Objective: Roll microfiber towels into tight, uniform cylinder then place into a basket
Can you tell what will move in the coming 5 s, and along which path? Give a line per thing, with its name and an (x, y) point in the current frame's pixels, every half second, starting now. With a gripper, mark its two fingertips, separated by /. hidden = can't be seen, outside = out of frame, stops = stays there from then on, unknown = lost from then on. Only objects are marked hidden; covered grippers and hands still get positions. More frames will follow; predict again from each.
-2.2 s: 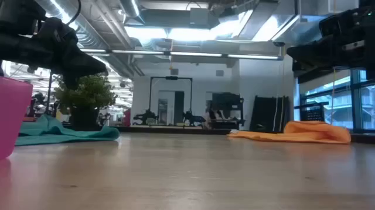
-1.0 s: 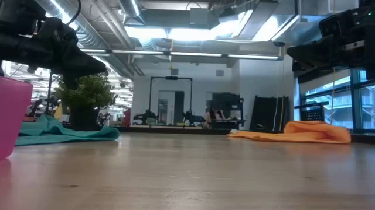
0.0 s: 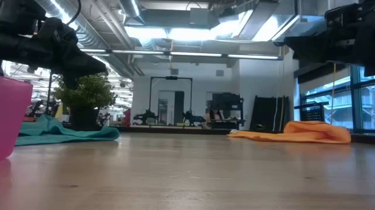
orange microfiber towel: (298, 134) (298, 134) (298, 134) (298, 134) (298, 134) (298, 134) (298, 134) (298, 134) (298, 133) (297, 132) (290, 124)
robot's left gripper: (106, 70)/(106, 68) (106, 70)/(106, 68) (106, 69)/(106, 67) (106, 68)/(105, 66) (105, 67)/(104, 66) (105, 67)/(104, 66) (106, 50)/(105, 48) (122, 46)/(121, 44) (138, 43)/(138, 41) (139, 46)/(139, 44) (144, 39)/(144, 37)
robot's right gripper: (283, 41)/(283, 41) (281, 32)/(281, 32) (277, 38)/(277, 38) (279, 59)/(279, 59) (294, 87)/(295, 87) (298, 102)/(301, 102) (304, 111)/(309, 110) (309, 121)/(313, 119) (312, 125)/(315, 123) (309, 122)/(309, 122) (276, 88)/(276, 88)

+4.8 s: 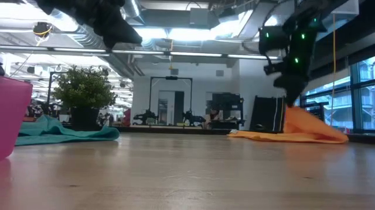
orange microfiber towel: (295, 129) (281, 117) (275, 113) (274, 111) (274, 110) (272, 109) (271, 109) (271, 109) (270, 109) (268, 105) (246, 101)
robot's left gripper: (142, 41)/(142, 40) (149, 53)/(149, 52) (186, 59)/(187, 58) (222, 74)/(224, 74) (246, 100)/(249, 103) (262, 122)/(266, 125) (257, 129)/(261, 131) (256, 136)/(261, 139) (254, 139)/(254, 139) (245, 120)/(245, 120) (223, 63)/(223, 63)
robot's right gripper: (288, 105)/(288, 105) (268, 73)/(268, 73) (261, 66)/(261, 66) (261, 65)/(261, 65) (262, 61)/(262, 61) (263, 58)/(263, 58) (263, 58)/(263, 58) (262, 58)/(262, 58) (262, 58)/(262, 58) (272, 53)/(272, 53) (281, 57)/(281, 57)

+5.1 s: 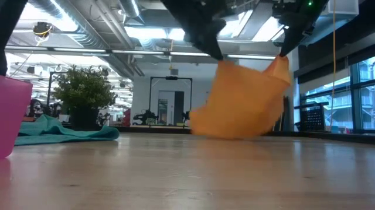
orange microfiber towel: (243, 100) (227, 93) (223, 93) (221, 94) (223, 97) (223, 105) (224, 122) (228, 125) (232, 128) (236, 130) (238, 132)
robot's left gripper: (220, 56)/(220, 56) (201, 23)/(201, 23) (181, 34)/(181, 34) (177, 36)/(177, 36) (172, 47)/(172, 47) (180, 46)/(180, 46) (182, 82)/(182, 82) (184, 111)/(184, 111) (184, 111)/(184, 111) (184, 111)/(184, 111) (188, 114)/(188, 114)
robot's right gripper: (281, 57)/(281, 57) (281, 57)/(281, 57) (278, 52)/(278, 52) (272, 51)/(272, 51) (290, 73)/(290, 73) (301, 91)/(301, 91) (305, 104)/(305, 104) (306, 112)/(306, 112) (319, 112)/(319, 112) (314, 113)/(314, 113) (310, 112)/(310, 112)

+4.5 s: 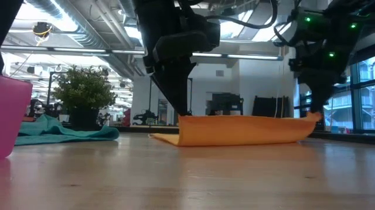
orange microfiber towel: (237, 131) (238, 132) (238, 134) (238, 135) (238, 136) (240, 138) (243, 139) (243, 139) (244, 139) (246, 141) (254, 144)
robot's left gripper: (184, 111)/(184, 111) (188, 114)/(188, 114) (187, 114)/(187, 114) (187, 114)/(187, 114) (188, 115)/(188, 115) (194, 113)/(194, 113) (193, 113)/(196, 113) (187, 115)/(191, 115) (170, 133)/(174, 135) (169, 144)/(172, 145) (185, 150)/(189, 150)
robot's right gripper: (311, 112)/(311, 112) (310, 112)/(310, 112) (310, 112)/(310, 112) (312, 114)/(313, 114) (315, 115)/(318, 115) (302, 90)/(305, 92) (295, 85)/(297, 88) (283, 93)/(284, 99) (302, 128)/(303, 131) (298, 130)/(301, 130) (298, 130)/(301, 130)

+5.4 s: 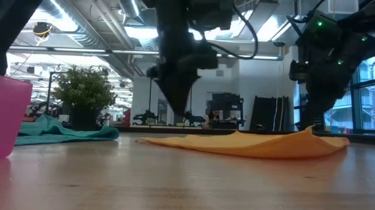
orange microfiber towel: (257, 145) (257, 145) (260, 146) (268, 147) (268, 147) (270, 148) (274, 149) stops
robot's left gripper: (180, 113)/(183, 114) (163, 141)/(166, 142) (165, 145)/(168, 146) (185, 141)/(189, 142) (184, 133)/(187, 134) (186, 145)/(189, 146) (192, 139)/(195, 139) (179, 87)/(179, 86) (165, 76)/(165, 74) (158, 112)/(154, 114) (159, 137)/(155, 144)
robot's right gripper: (305, 123)/(305, 125) (318, 138)/(318, 138) (312, 144)/(313, 142) (293, 132)/(295, 130) (317, 137)/(319, 136) (305, 142)/(308, 141) (291, 131)/(292, 130) (297, 98)/(293, 101) (333, 84)/(317, 88) (370, 96)/(342, 98) outside/(373, 117)

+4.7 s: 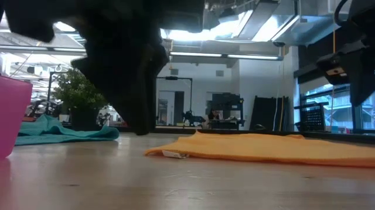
orange microfiber towel: (274, 149) (274, 149) (274, 149) (274, 149) (274, 149) (274, 149) (273, 149) (273, 149) (272, 144) (272, 132) (268, 126)
robot's left gripper: (153, 124)/(147, 127) (163, 138)/(159, 145) (159, 153)/(156, 159) (156, 160)/(156, 160) (158, 160)/(158, 161) (159, 161)/(159, 161) (159, 161)/(159, 161) (159, 161)/(159, 161) (174, 121)/(174, 121) (192, 94)/(192, 94) (192, 98)/(192, 98)
robot's right gripper: outside/(358, 105) outside/(374, 117) outside outside outside outside outside outside outside (359, 102)/(359, 102) (315, 101)/(315, 101)

